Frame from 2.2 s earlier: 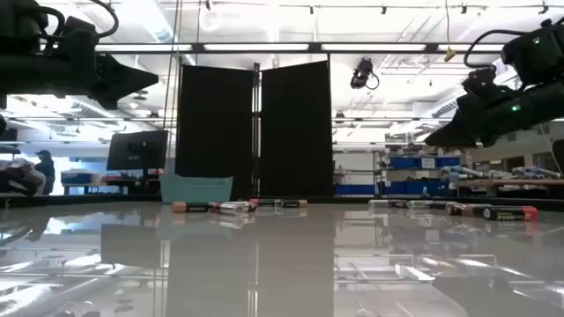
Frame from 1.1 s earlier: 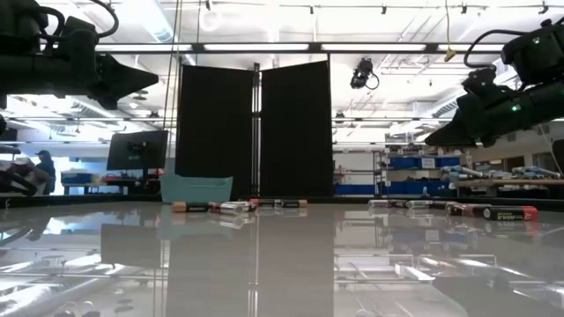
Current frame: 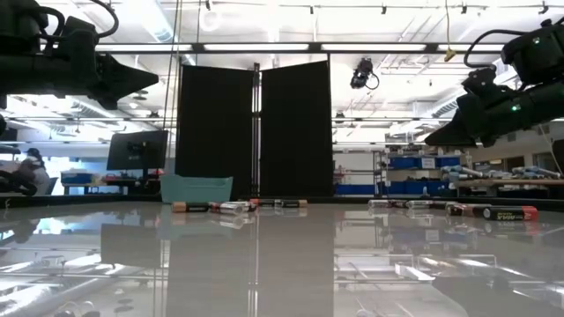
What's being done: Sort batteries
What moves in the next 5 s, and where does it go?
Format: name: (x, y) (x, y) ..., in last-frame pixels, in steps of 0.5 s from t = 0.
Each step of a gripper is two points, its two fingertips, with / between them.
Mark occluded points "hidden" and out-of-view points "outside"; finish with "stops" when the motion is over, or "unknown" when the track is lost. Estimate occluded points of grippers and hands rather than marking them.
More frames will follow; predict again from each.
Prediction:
black and red MAX battery: (510, 213) (510, 213) (510, 213) (510, 213) (510, 213) (510, 213) (510, 213) (510, 213) (510, 213) (517, 214) (544, 216)
black and copper battery: (481, 210) (481, 210) (481, 210) (481, 210) (481, 210) (481, 210) (481, 210) (481, 210) (481, 210) (483, 211) (498, 211)
robot's right gripper: (425, 143)/(428, 144) (421, 127)/(423, 129) (410, 88)/(410, 89) (423, 78)/(423, 78) (486, 84)/(484, 87) (558, 144)/(541, 146) (537, 184)/(517, 184) (539, 210)/(520, 207) (536, 215)/(525, 213) (549, 215)/(539, 214) outside

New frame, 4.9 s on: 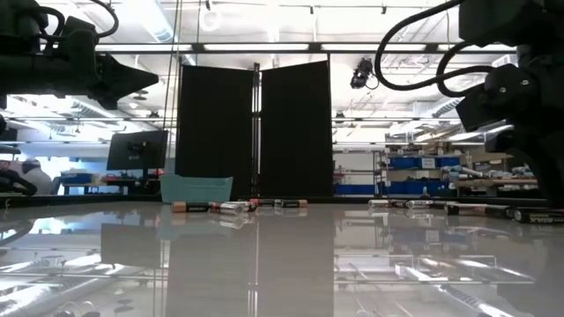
black and copper battery: (496, 211) (506, 211) (512, 211) stops
robot's right gripper: outside outside/(557, 217) outside outside outside outside outside outside outside outside outside

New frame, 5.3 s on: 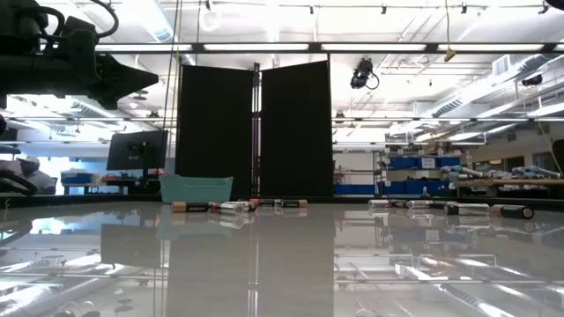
robot's left gripper: (158, 80)/(158, 79) (158, 80)/(158, 79) (158, 80)/(158, 79) (158, 80)/(158, 79) (158, 72)/(157, 72) (155, 56)/(155, 55) (156, 27)/(155, 26) (200, 68)/(200, 67) (218, 112)/(215, 110) (231, 165)/(218, 162) (240, 205)/(226, 205)
robot's right gripper: outside outside outside outside (478, 112)/(478, 112) (343, 125)/(343, 125) (336, 134)/(336, 134) (339, 129)/(339, 129) (347, 133)/(347, 133) (349, 135)/(349, 135) (351, 138)/(351, 138)

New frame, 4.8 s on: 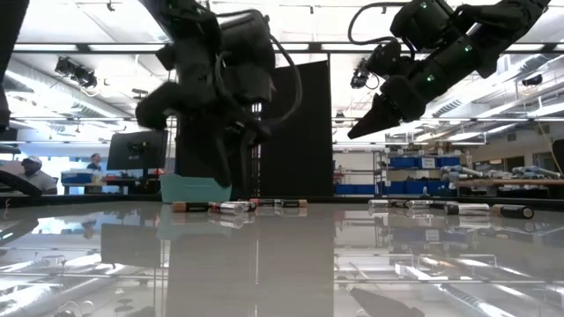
silver battery: (227, 208) (227, 208) (224, 209) (221, 153) (133, 66) hidden hidden hidden hidden hidden hidden
robot's left gripper: (238, 191)/(224, 189) (238, 214)/(225, 215) (230, 217)/(225, 217) (231, 155)/(226, 154) (147, 72)/(145, 69) (35, 75)/(33, 71) outside outside outside outside (145, 109)/(145, 109)
robot's right gripper: (350, 137)/(350, 137) (351, 138)/(351, 138) (351, 138)/(351, 138) (351, 138)/(351, 138) (345, 127)/(345, 127) (341, 117)/(341, 117) (344, 111)/(344, 111) (346, 108)/(346, 108) (346, 107)/(345, 108) (345, 108)/(345, 108) (354, 111)/(354, 111)

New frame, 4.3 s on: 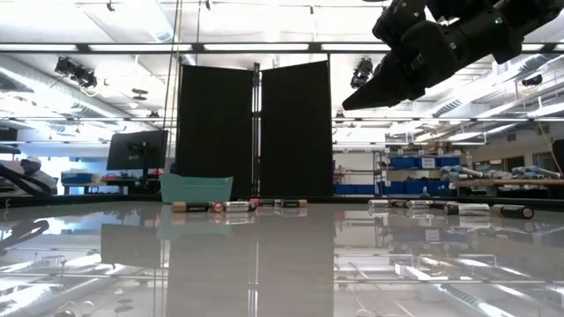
black and copper battery: (443, 204) (443, 204) (443, 204) (443, 204) (443, 204) (443, 204) (443, 204) (443, 204) (443, 204) (442, 198) (423, 169)
robot's left gripper: outside (68, 90)/(68, 90) (215, 133)/(215, 133) (242, 141)/(242, 141) (237, 142)/(237, 142) (236, 140)/(236, 140) (238, 134)/(238, 134) (238, 135)/(238, 134) (237, 137)/(237, 137) (237, 137)/(237, 137) (249, 89)/(249, 88)
robot's right gripper: (345, 106)/(345, 107) (352, 116)/(352, 116) (351, 114)/(351, 114) (348, 122)/(348, 122) (332, 111)/(332, 112) (327, 131)/(328, 131) (412, 144)/(416, 146) (453, 191)/(458, 189) (447, 206)/(454, 204) (457, 210)/(460, 209) (365, 136)/(367, 138)

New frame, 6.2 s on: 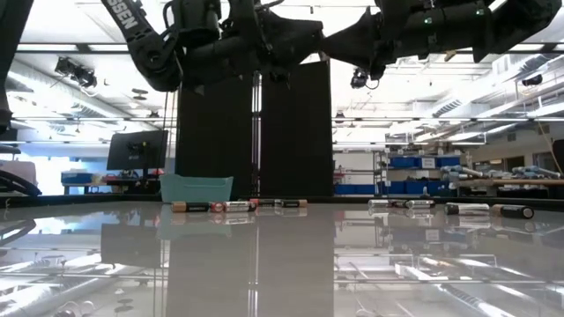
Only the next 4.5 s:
black and copper battery: (323, 47) (323, 46) (319, 45) (293, 54) (232, 100) (196, 152) hidden hidden hidden hidden
robot's left gripper: (324, 37)/(321, 24) (332, 28)/(330, 17) (332, 24)/(331, 19) (308, 27)/(307, 24) (236, 106)/(237, 105) (204, 171)/(205, 171) (205, 193)/(206, 193) (206, 192)/(208, 194) (230, 165)/(230, 165) (252, 158)/(253, 158)
robot's right gripper: (319, 48)/(320, 52) (319, 47)/(319, 50) (319, 46)/(319, 50) (321, 64)/(327, 73) (334, 104)/(338, 106) (340, 113)/(340, 113) (342, 117)/(342, 117) (342, 118)/(343, 118) (343, 119)/(343, 119) (354, 135)/(355, 135)

